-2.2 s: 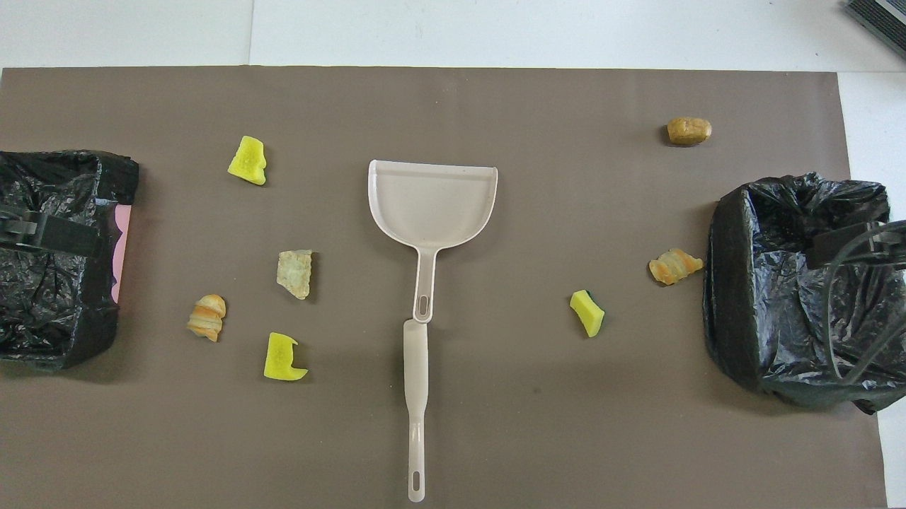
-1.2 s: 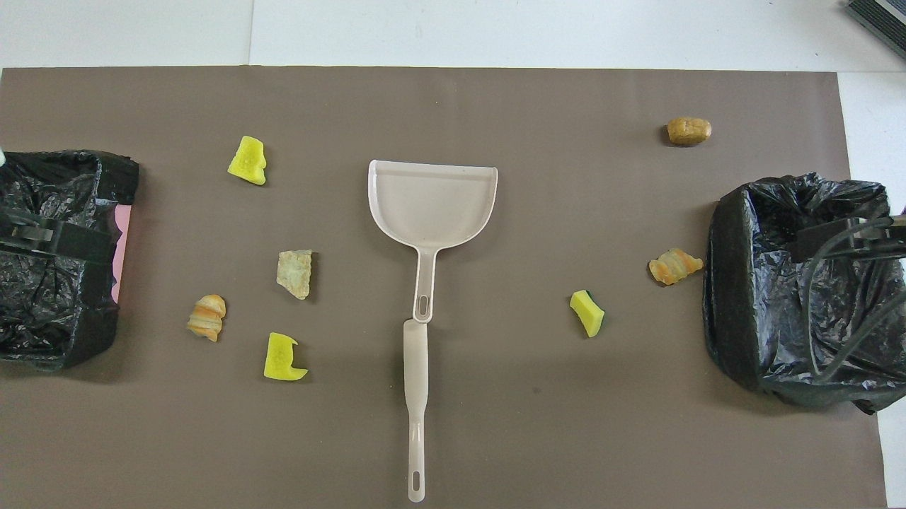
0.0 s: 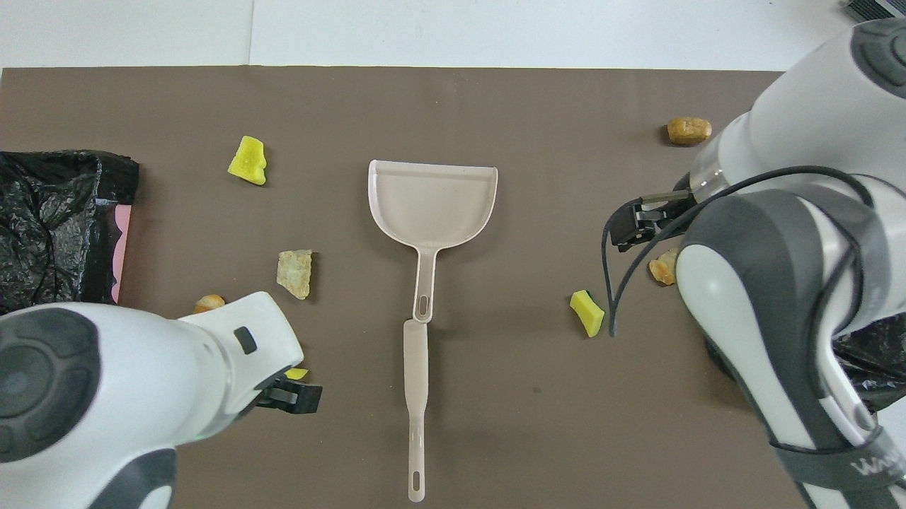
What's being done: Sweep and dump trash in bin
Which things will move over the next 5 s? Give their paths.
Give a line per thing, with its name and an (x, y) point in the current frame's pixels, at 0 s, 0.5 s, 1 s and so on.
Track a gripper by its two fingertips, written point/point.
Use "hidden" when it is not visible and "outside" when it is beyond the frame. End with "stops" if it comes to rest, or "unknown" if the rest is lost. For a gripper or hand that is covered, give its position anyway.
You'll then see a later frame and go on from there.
beige dustpan: (432, 215) (432, 215) (432, 215) (432, 215) (452, 205) (481, 191) (506, 179) (496, 208) (482, 272) (470, 307) (463, 311)
beige hand brush: (415, 404) (415, 404) (415, 404) (415, 404) (413, 404) (411, 403) (403, 399) (318, 369) (222, 359) (208, 358) (251, 354)
striped croissant piece: (207, 317) (207, 317) (207, 317) (207, 317) (207, 317) (207, 317) (207, 317) (207, 317) (207, 317) (225, 310) (258, 298)
robot's left gripper: (299, 388)/(225, 370) (388, 426)/(322, 416) (441, 460)/(383, 454) (442, 454)/(388, 452) (434, 454)/(388, 453) (423, 454)/(399, 454) (412, 451)/(397, 451) (332, 417)/(315, 422) (240, 390)/(223, 399) (208, 403)/(194, 414) (275, 391)/(262, 401)
robot's right gripper: (691, 237)/(624, 243) (539, 251)/(479, 246) (485, 267)/(431, 258) (455, 284)/(405, 274) (442, 279)/(424, 276) (485, 246)/(465, 245) (552, 226)/(532, 232) (560, 242)/(544, 254) (562, 278)/(557, 297) (538, 303)/(536, 322) (533, 307)/(532, 326)

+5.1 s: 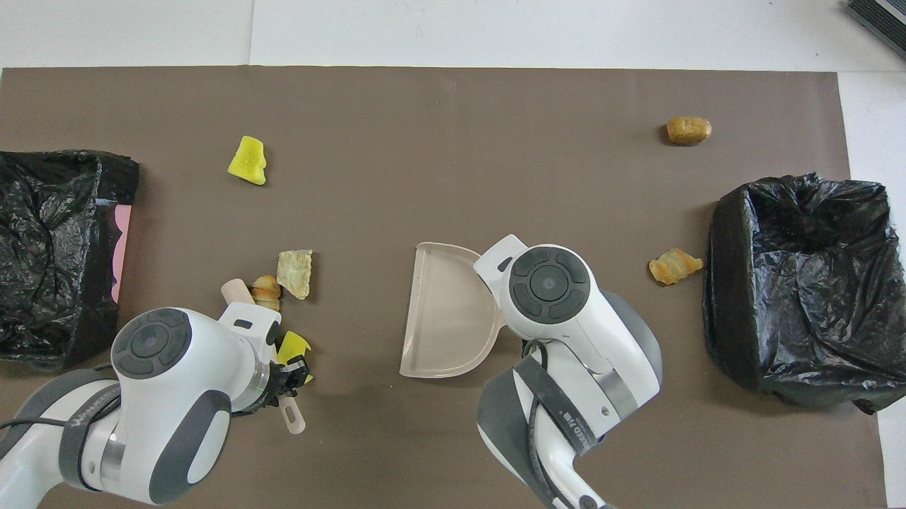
beige hand brush: (262, 353) (287, 337) (287, 371) (294, 392) (302, 371) (293, 352) (274, 330) (290, 306) (330, 314) (376, 333) (391, 342)
L-shaped yellow sponge piece: (292, 355) (309, 351) (311, 350) (318, 344) (334, 333) (330, 328) (304, 327) (312, 318) (347, 327) (390, 342) (404, 338)
pale bread chunk: (294, 273) (335, 253) (340, 250) (340, 250) (340, 250) (340, 249) (341, 247) (352, 245) (380, 240) (420, 251) (447, 275)
striped croissant piece: (266, 296) (309, 273) (314, 271) (315, 271) (315, 271) (316, 270) (316, 270) (329, 272) (371, 284) (405, 292) (420, 297)
robot's left gripper: (289, 389)/(275, 397) (320, 369)/(305, 375) (313, 398)/(299, 409) (353, 423)/(342, 437) (352, 387)/(340, 398) (306, 394)/(290, 398) (281, 365)/(266, 368) (282, 351)/(267, 350) (309, 358)/(296, 352) (362, 386)/(350, 377) (370, 395)/(356, 387)

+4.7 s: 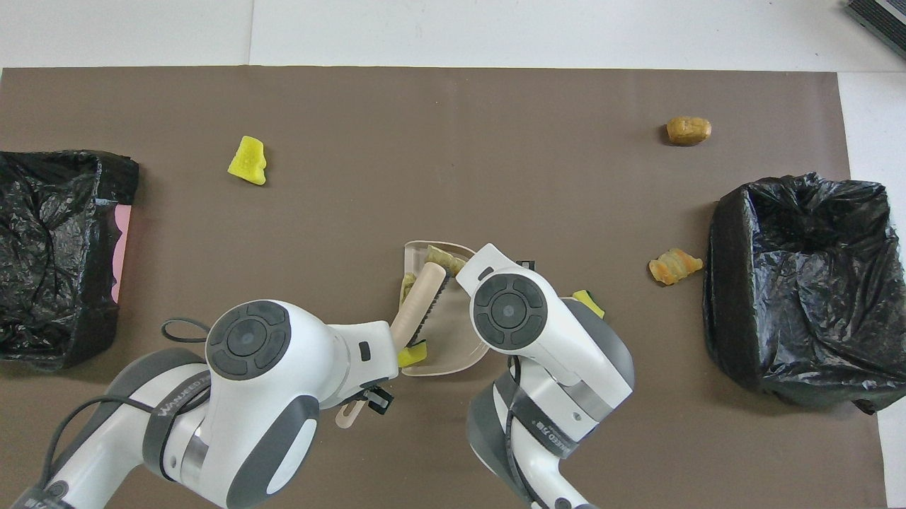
beige dustpan: (456, 308) (456, 308) (456, 308) (456, 308) (456, 308) (456, 308) (456, 308) (456, 308) (458, 307) (467, 296) (479, 286)
beige hand brush: (395, 341) (369, 329) (283, 255) (197, 178) (182, 170) (233, 216) (303, 276) (374, 320) (394, 326) (372, 325) (366, 326)
yellow sponge piece: (248, 161) (248, 161) (248, 161) (248, 161) (249, 163) (283, 194) (350, 251) (409, 285) (425, 283) (426, 278) (438, 265)
L-shaped yellow sponge piece: (408, 348) (402, 334) (402, 334) (402, 334) (402, 334) (402, 334) (403, 334) (410, 338) (433, 346) (439, 336) (450, 326)
pale bread chunk: (446, 262) (446, 281) (443, 280) (443, 280) (443, 280) (443, 280) (443, 280) (446, 279) (458, 275) (465, 272) (480, 261)
striped croissant piece: (416, 290) (421, 301) (420, 301) (420, 301) (420, 301) (420, 301) (423, 303) (435, 310) (456, 311) (462, 307) (473, 295)
robot's left gripper: (372, 389)/(359, 381) (365, 389)/(350, 383) (271, 312)/(255, 310) (184, 225)/(168, 223) (159, 209)/(144, 204) (203, 256)/(190, 249) (283, 323)/(271, 317) (384, 371)/(370, 370) (406, 370)/(391, 372) (382, 369)/(367, 371) (371, 364)/(355, 366)
robot's right gripper: (529, 296)/(530, 315) (528, 297)/(529, 316) (528, 297)/(529, 316) (528, 297)/(529, 316) (528, 297)/(529, 316) (528, 297)/(529, 316) (529, 297)/(529, 316) (529, 297)/(529, 316) (532, 296)/(532, 315) (543, 289)/(542, 308) (552, 281)/(551, 300)

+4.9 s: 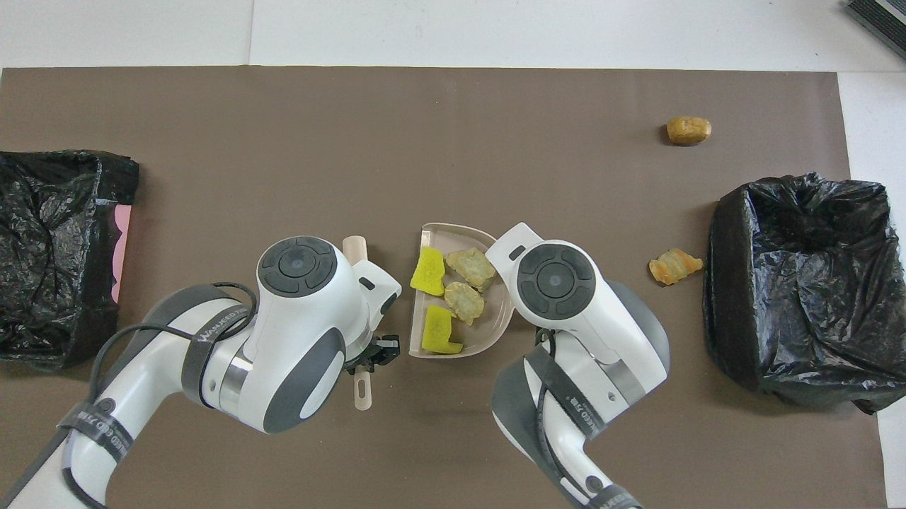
beige dustpan: (470, 291) (516, 263) (603, 259) (726, 266) (845, 280) (893, 292) (905, 289) (905, 295) (905, 307) (890, 298) (797, 266)
beige hand brush: (358, 320) (396, 353) (435, 412) (451, 454) (444, 463) stops
yellow sponge piece: (429, 271) (475, 242) (556, 235) (677, 241) (795, 253) (844, 270) (852, 267) (804, 266) (801, 262) (800, 263) hidden
L-shaped yellow sponge piece: (440, 331) (487, 305) (577, 303) (705, 311) (826, 322) (882, 336) (889, 332) (832, 326) (819, 321) hidden (825, 320)
pale bread chunk: (470, 267) (520, 235) (601, 226) (722, 233) (843, 243) (890, 251) (894, 248) (831, 255) (814, 248) stops
striped croissant piece: (463, 301) (513, 273) (598, 266) (722, 274) (843, 285) (892, 294) (897, 292) (825, 298) (784, 306) (774, 311) (774, 311)
robot's left gripper: (369, 364)/(354, 366) (408, 395)/(393, 397) (446, 464)/(431, 465) outside outside (472, 461)/(414, 464) (407, 309)/(343, 306) (242, 248)/(166, 230) (108, 245)/(19, 222) (55, 238)/outside (44, 253)/outside
robot's right gripper: (547, 286)/(546, 305) (601, 257)/(601, 276) (688, 246)/(690, 267) (816, 252)/(820, 273) outside outside outside outside outside outside outside

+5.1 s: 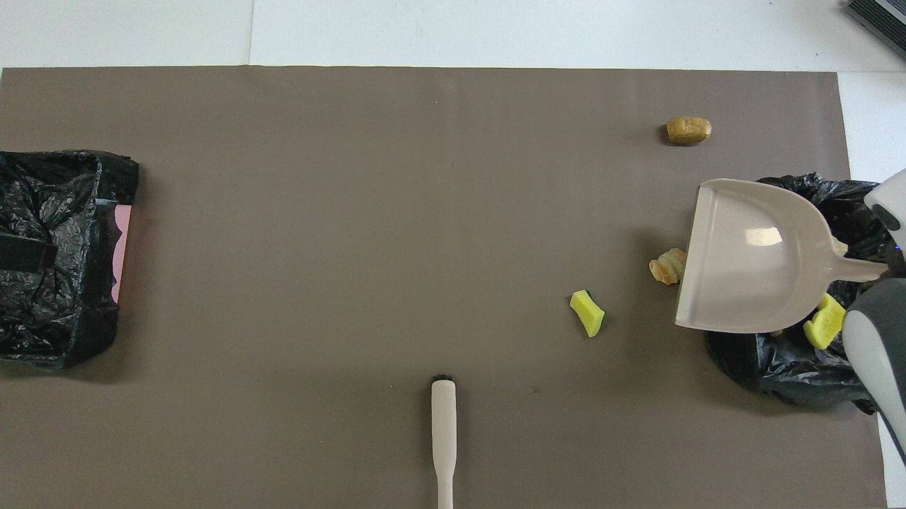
beige dustpan: (766, 257) (664, 233) (570, 224) (496, 226) (459, 227) stops
robot's left gripper: (44, 253)/outside (44, 254)/outside (44, 254)/outside (44, 254)/outside (44, 254)/outside (44, 254)/outside (46, 255)/outside (157, 269)/(75, 239) (372, 277)/(306, 256) (471, 289)/(414, 279) (479, 280)/(425, 275)
robot's right gripper: (875, 261)/(871, 283) (748, 273)/(736, 289) (632, 284)/(615, 294) (527, 288)/(508, 293) (468, 286)/(451, 286) (484, 279)/(430, 278) (488, 353)/(429, 353) (475, 441)/(415, 445) (481, 474)/(423, 476) (469, 489)/(422, 492) (465, 497)/(428, 499)

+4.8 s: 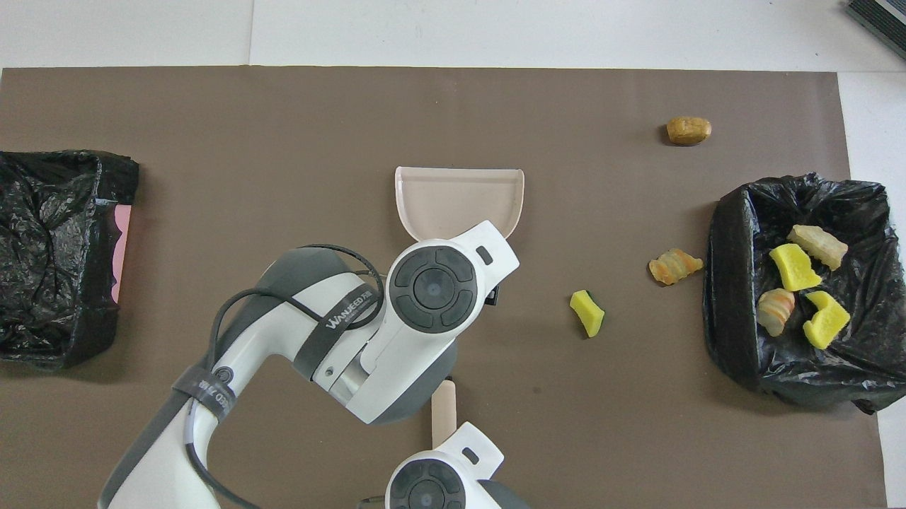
beige dustpan: (459, 221) (459, 221) (459, 220) (456, 218) (441, 232) (438, 257) (441, 276) (442, 284) (443, 301) stops
beige hand brush: (444, 461) (444, 461) (448, 460) (470, 448) (539, 388) (623, 313) (686, 254) (708, 231) (750, 157) (760, 113) (760, 115)
robot's left gripper: (474, 280)/(418, 273) (483, 281)/(433, 278) (472, 279)/(445, 278) (461, 276)/(444, 274) (414, 296)/(397, 287) (392, 304)/(380, 290) (383, 317)/(377, 300) (374, 330)/(370, 313) stops
robot's right gripper: (466, 495)/(425, 497) (459, 499)/(435, 500) (455, 498)/(440, 499) (483, 485)/(468, 484) (540, 427)/(525, 426) (643, 336)/(627, 335) (727, 256)/(711, 258) (773, 192)/(756, 199) (801, 150)/(787, 161) (795, 114)/(785, 127) (794, 116)/(785, 129)

